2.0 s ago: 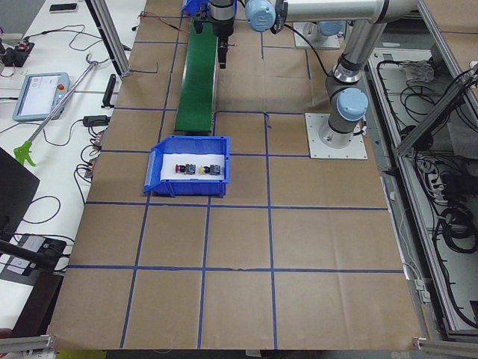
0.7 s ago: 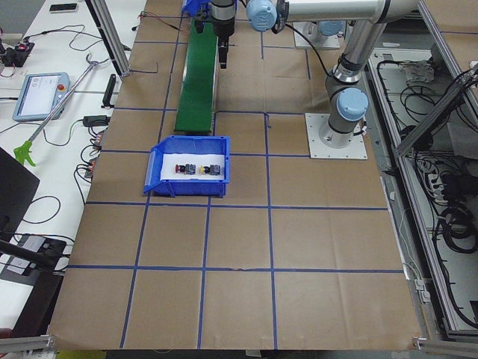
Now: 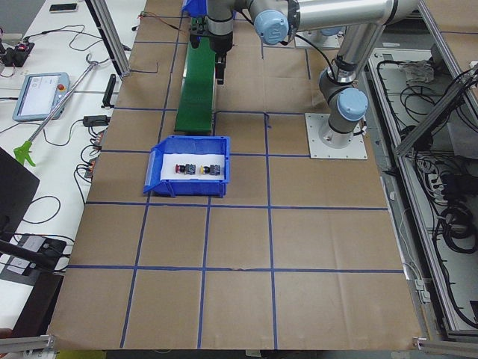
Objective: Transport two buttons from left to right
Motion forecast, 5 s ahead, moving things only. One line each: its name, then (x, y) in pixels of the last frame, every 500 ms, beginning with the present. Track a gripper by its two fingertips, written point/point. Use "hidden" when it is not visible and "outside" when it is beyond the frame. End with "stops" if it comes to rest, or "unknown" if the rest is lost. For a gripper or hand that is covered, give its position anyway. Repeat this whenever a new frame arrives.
yellow-capped push button: (210, 170) (210, 170) (210, 170) (210, 170) (210, 170) (210, 170) (210, 170) (209, 170) (209, 170) (203, 154) (196, 134)
robot's left gripper: (221, 86)/(223, 70) (223, 120)/(222, 101) (216, 141)/(216, 121) (208, 159)/(208, 139) (205, 168)/(205, 149) (207, 176)/(208, 157) (210, 178)/(211, 160) (211, 176)/(211, 166) (209, 174)/(210, 166) (206, 164)/(206, 156) (195, 144)/(197, 136)

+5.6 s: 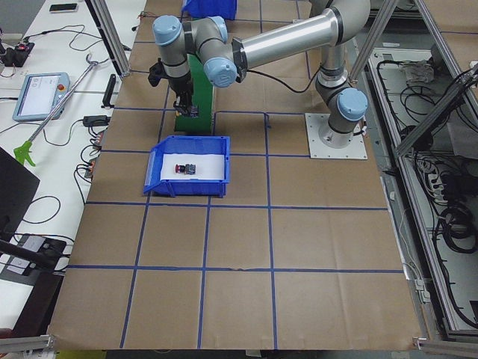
yellow-capped push button: (187, 111) (189, 98) (191, 99) (192, 103) (193, 103) (194, 99) (194, 96) hidden hidden (196, 82) (196, 79)
robot's left gripper: (188, 113)/(191, 106) (193, 95)/(195, 89) (190, 103)/(193, 97) (193, 108)/(195, 103) (188, 103)/(192, 89) (182, 87)/(187, 72) (174, 103)/(179, 87) (175, 140)/(180, 121) (179, 155)/(184, 135) (181, 165)/(185, 146) (184, 173)/(188, 155)

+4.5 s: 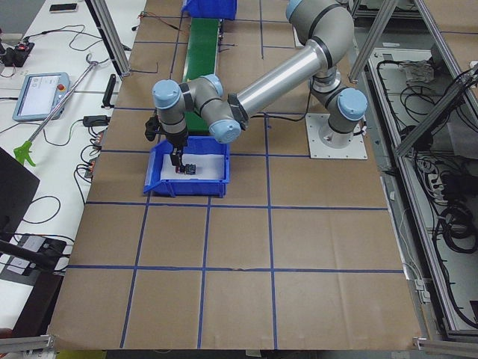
yellow-capped push button: (196, 82) (196, 79) (196, 76) (196, 73) hidden hidden (198, 61) hidden hidden hidden hidden
red-capped push button: (185, 169) (185, 169) (185, 168) (185, 168) (184, 158) (184, 145) (184, 122) (185, 109) (188, 109) (191, 109) (193, 107)
robot's left gripper: (181, 165)/(186, 147) (184, 174)/(188, 156) (186, 177)/(189, 160) (187, 173)/(188, 165) (186, 164)/(187, 156) (187, 151)/(188, 143) (185, 131)/(186, 123) (188, 102)/(188, 95) (193, 105)/(193, 98) (195, 114)/(195, 107) (192, 113)/(193, 98)
robot's right gripper: outside (243, 4)/outside (242, 6)/outside (242, 6)/outside (241, 8)/outside (237, 12)/(237, 2) (236, 16)/(236, 6) (236, 17)/(236, 7) (235, 17)/(235, 7) (227, 19)/(228, 9) (216, 22)/(217, 12)

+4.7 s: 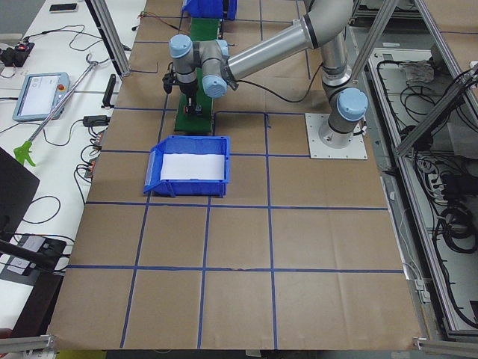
red-capped push button: (193, 109) (193, 106) (194, 103) (195, 99) (195, 95) (196, 91) (196, 88) (197, 84) (197, 80) (197, 77) (198, 74)
robot's left gripper: (195, 115)/(195, 105) (191, 108)/(192, 93) (200, 82)/(202, 67) (212, 71)/(215, 56) (216, 71)/(219, 56) (221, 70)/(223, 55) stops
robot's right gripper: (222, 19)/(222, 10) (214, 25)/(215, 16) (202, 27)/(203, 19) (196, 35)/(197, 27) (197, 43)/(199, 35) (203, 45)/(204, 37) (202, 21)/(202, 16) outside outside outside (222, 2)/outside

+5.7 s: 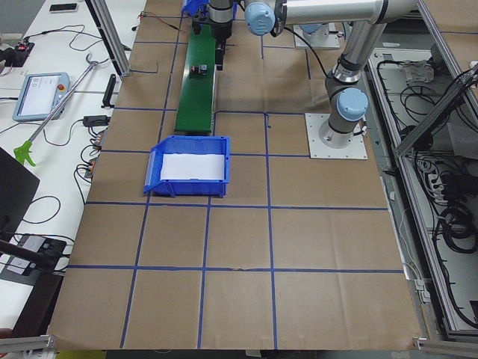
red-capped push button: (198, 70) (199, 66) (199, 63) (200, 61) (200, 58) (200, 56) (201, 53) (201, 49) (201, 47) (201, 44) (202, 42)
robot's right gripper: (225, 5)/(225, 1) (223, 5)/outside outside outside outside (194, 7)/outside (197, 16)/(199, 8) (201, 23)/(203, 15) (203, 34)/(205, 26) (204, 40)/(206, 31) (203, 46)/(204, 38)

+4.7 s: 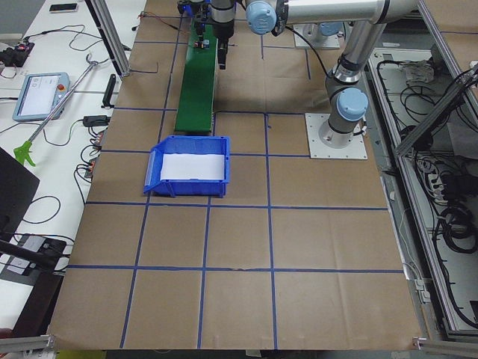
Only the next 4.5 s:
red-capped push button: (202, 43) (202, 41) (201, 35) (200, 19) hidden hidden hidden hidden hidden hidden
robot's right gripper: (203, 42)/(204, 34) (204, 48)/(205, 39) (205, 44)/(206, 39) (200, 17)/(200, 12) outside outside outside (206, 2)/outside (207, 4)/outside outside

